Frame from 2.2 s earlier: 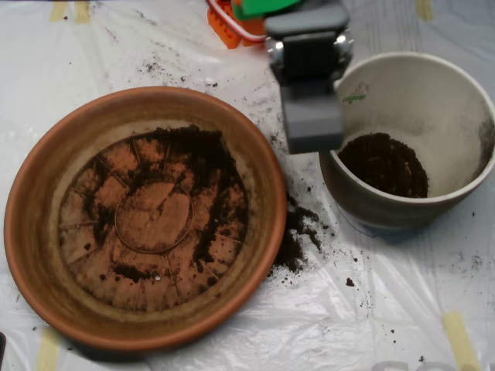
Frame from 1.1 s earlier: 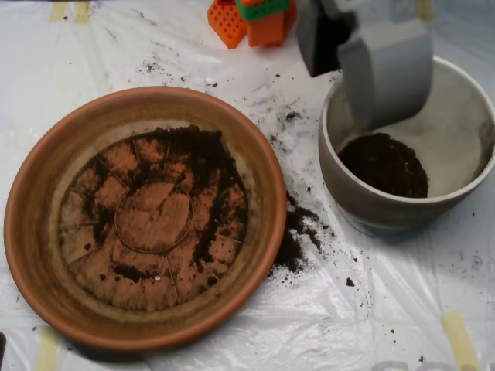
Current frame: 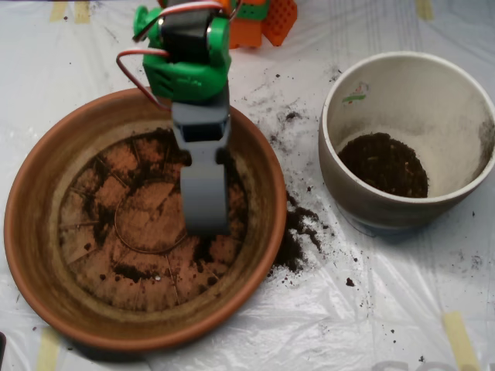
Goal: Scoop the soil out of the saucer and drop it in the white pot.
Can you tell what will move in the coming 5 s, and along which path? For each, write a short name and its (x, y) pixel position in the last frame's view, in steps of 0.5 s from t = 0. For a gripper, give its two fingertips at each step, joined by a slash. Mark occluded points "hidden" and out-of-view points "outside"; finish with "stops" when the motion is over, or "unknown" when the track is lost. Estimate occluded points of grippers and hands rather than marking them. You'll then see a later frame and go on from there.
dark soil: (205, 169) (205, 169) (205, 169) (205, 169) (205, 169) (205, 165) (205, 164) (202, 160) (199, 156) (196, 151) (193, 144)
grey scoop gripper: (208, 234)/(212, 167) (195, 274)/(200, 196) (198, 301)/(195, 215) (204, 289)/(197, 207) (212, 272)/(203, 195) (228, 217)/(208, 159) (232, 214)/(211, 164) (225, 198)/(210, 160) (218, 183)/(209, 156) (211, 167)/(207, 151) (280, 143)/(272, 128)

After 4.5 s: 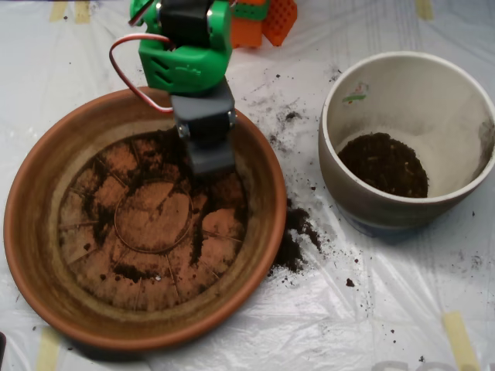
dark soil: (196, 151) (193, 144) (192, 141) stops
grey scoop gripper: (211, 167)/(207, 151) (280, 143)/(272, 128) (333, 138)/(311, 109) (375, 145)/(332, 92) (350, 149)/(307, 83) (235, 172)/(238, 112) (156, 195)/(193, 132) (164, 177)/(187, 138) (172, 170)/(192, 141) (222, 143)/(232, 120) (282, 111)/(280, 94)

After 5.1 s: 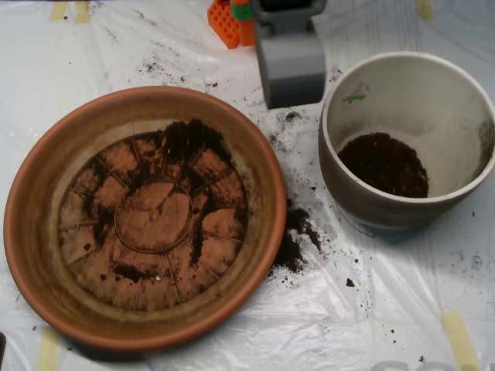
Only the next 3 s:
grey scoop gripper: (294, 104)/(290, 89) (432, 122)/(367, 76) (368, 98)/(323, 66) (338, 104)/(308, 81) (308, 110)/(294, 95) (297, 114)/(290, 103) (300, 116)/(293, 106)

